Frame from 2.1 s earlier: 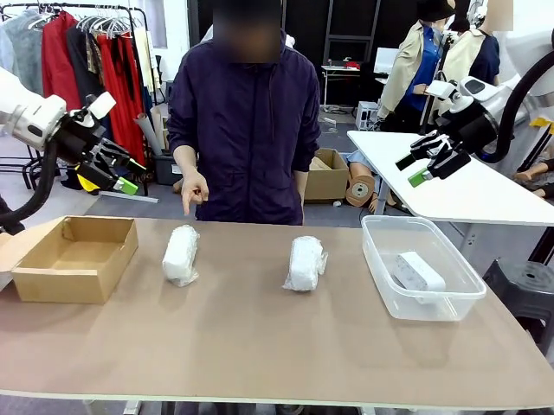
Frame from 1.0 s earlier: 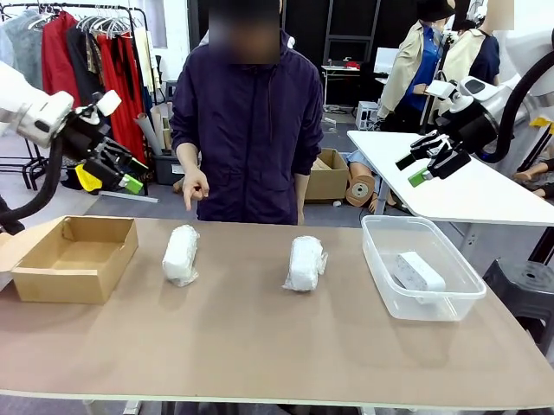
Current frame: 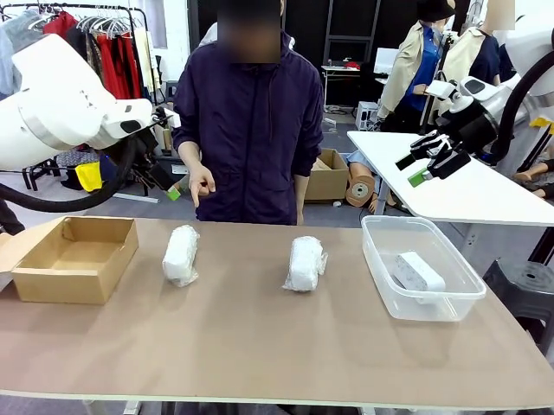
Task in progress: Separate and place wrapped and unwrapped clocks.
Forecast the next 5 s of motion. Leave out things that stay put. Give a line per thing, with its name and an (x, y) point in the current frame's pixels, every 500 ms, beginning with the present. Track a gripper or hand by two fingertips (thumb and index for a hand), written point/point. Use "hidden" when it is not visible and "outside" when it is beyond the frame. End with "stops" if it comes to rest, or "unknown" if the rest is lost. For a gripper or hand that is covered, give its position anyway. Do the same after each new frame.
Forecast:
white bubble-wrapped clock: (180, 255) (180, 255) (180, 255) (180, 255) (180, 255) (180, 255) (180, 255) (180, 255) (178, 256) (179, 230) (179, 203)
hand on the left: (213, 190)/(197, 206) (214, 190)/(197, 206) (215, 190)/(198, 206) (216, 189)/(199, 206) (219, 189)/(199, 206) (219, 191)/(198, 205) (216, 195)/(199, 208) (211, 207)/(200, 215) outside outside outside
robot's left gripper: (176, 196)/(156, 185) (177, 194)/(155, 183) (188, 203)/(155, 201) (199, 219)/(165, 223) (199, 233)/(166, 235) (195, 244)/(162, 245) (196, 253)/(164, 253) (197, 254)/(165, 253) (192, 257)/(174, 256) (193, 242)/(175, 241) (191, 208)/(171, 205)

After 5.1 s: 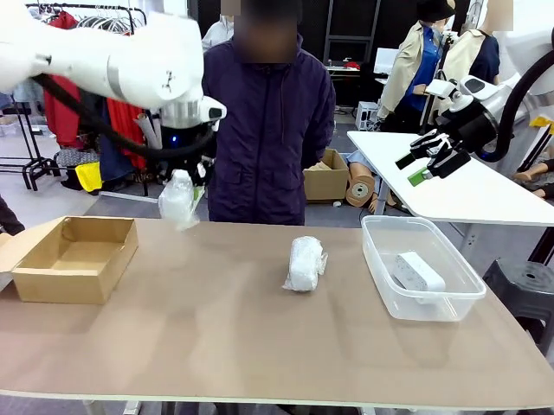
white bubble-wrapped clock: (179, 198) (192, 167) (196, 150) (196, 152) (197, 153) (179, 155) (128, 171) (89, 186) (68, 197) (67, 202) (59, 219)
robot's left gripper: (194, 200)/(174, 196) (210, 163)/(188, 160) (212, 147)/(189, 144) (212, 151)/(190, 148) (212, 151)/(190, 148) (204, 153)/(182, 150) (146, 172)/(122, 167) (96, 191)/(73, 184) (88, 196)/(65, 190) (87, 201)/(64, 195) (71, 216)/(51, 211)

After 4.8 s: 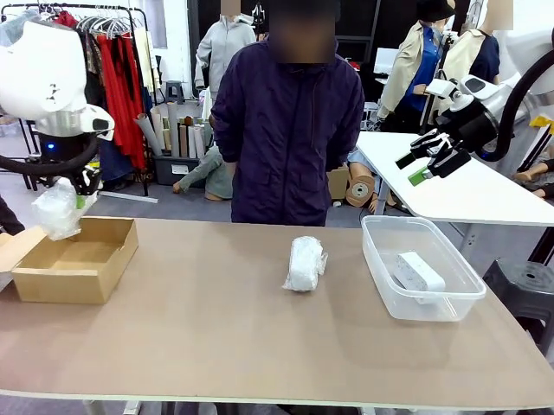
white bubble-wrapped clock: (61, 208) (56, 234) (57, 242) (57, 246) (57, 248) (55, 251) (55, 253) (57, 253) (59, 251) stops
robot's left gripper: (79, 207)/(57, 202) (71, 232)/(52, 228) (72, 241)/(53, 239) (73, 245)/(54, 243) (73, 250)/(54, 248) (68, 253)/(49, 251) (69, 258)/(50, 255) (76, 252)/(47, 248) (85, 240)/(49, 236) (90, 234)/(55, 231) (90, 236)/(56, 234)

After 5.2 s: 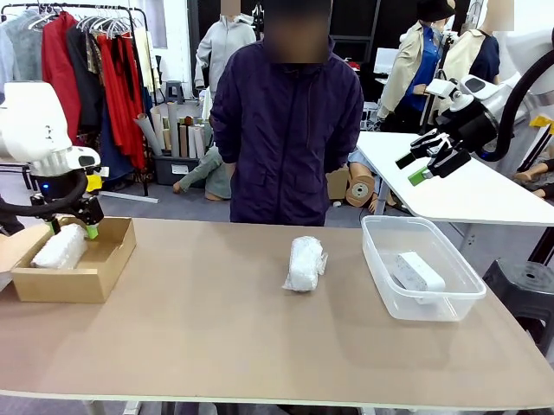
hand on the left: outside outside (228, 214)/(225, 222) (221, 224)/(215, 235) (226, 224)/(219, 236) (229, 224)/(222, 237) (222, 224)/(215, 236) (212, 224)/(206, 236) (204, 224)/(198, 236) stops
hand on the right: outside outside outside (328, 231)/(331, 241) (326, 231)/(331, 241) (321, 231)/(325, 241) (313, 230)/(317, 241) (304, 229)/(308, 240) (297, 229)/(302, 240) (294, 223)/(301, 236) (290, 209)/(302, 225)
robot's left gripper: (92, 237)/(59, 234) (96, 225)/(80, 213) (119, 199)/(123, 182) (118, 183)/(135, 165) (121, 171)/(138, 151) stops

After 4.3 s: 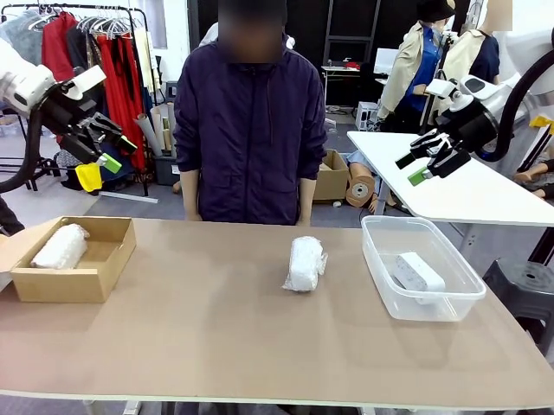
hand on the left: (202, 223)/(196, 236) (202, 223)/(196, 236) (202, 223)/(196, 236) (207, 223)/(202, 236) (216, 220)/(211, 233) stops
hand on the right: (296, 228)/(301, 240) (292, 214)/(302, 229) (287, 201)/(302, 218) (289, 197)/(303, 216) (294, 195)/(307, 214) (297, 193)/(309, 214) stops
robot's left gripper: (119, 169)/(135, 151) (119, 169)/(135, 151) (119, 169)/(135, 151) (119, 169)/(135, 151) (119, 169)/(135, 151) (123, 173)/(136, 155) (177, 204)/(181, 185) (219, 231)/(220, 211) (218, 229)/(219, 210) (218, 229)/(219, 210) (249, 230)/(247, 211)

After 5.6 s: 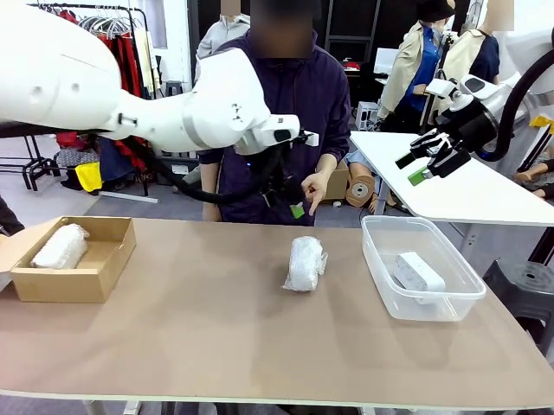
white bubble-wrapped clock: (305, 264) (305, 264) (305, 264) (305, 264) (305, 264) (305, 264) (306, 261) (307, 256) (305, 243) (290, 197) (270, 161)
hand on the right: (301, 192)/(311, 215) (302, 192)/(312, 214) (302, 192)/(311, 214) (301, 192)/(311, 214) (301, 192)/(310, 214) (301, 192)/(310, 214) (300, 192)/(310, 214) (300, 192)/(310, 213) (301, 196)/(310, 214) (305, 215)/(312, 223) (313, 218)/(315, 225)
robot's left gripper: (300, 214)/(277, 204) (324, 227)/(294, 223) (326, 229)/(296, 224) (325, 231)/(295, 227) (330, 244)/(296, 244) (320, 249)/(287, 247) (323, 259)/(291, 255) (317, 263)/(299, 261) (321, 240)/(303, 237) (308, 195)/(287, 191) (286, 158)/(265, 154)

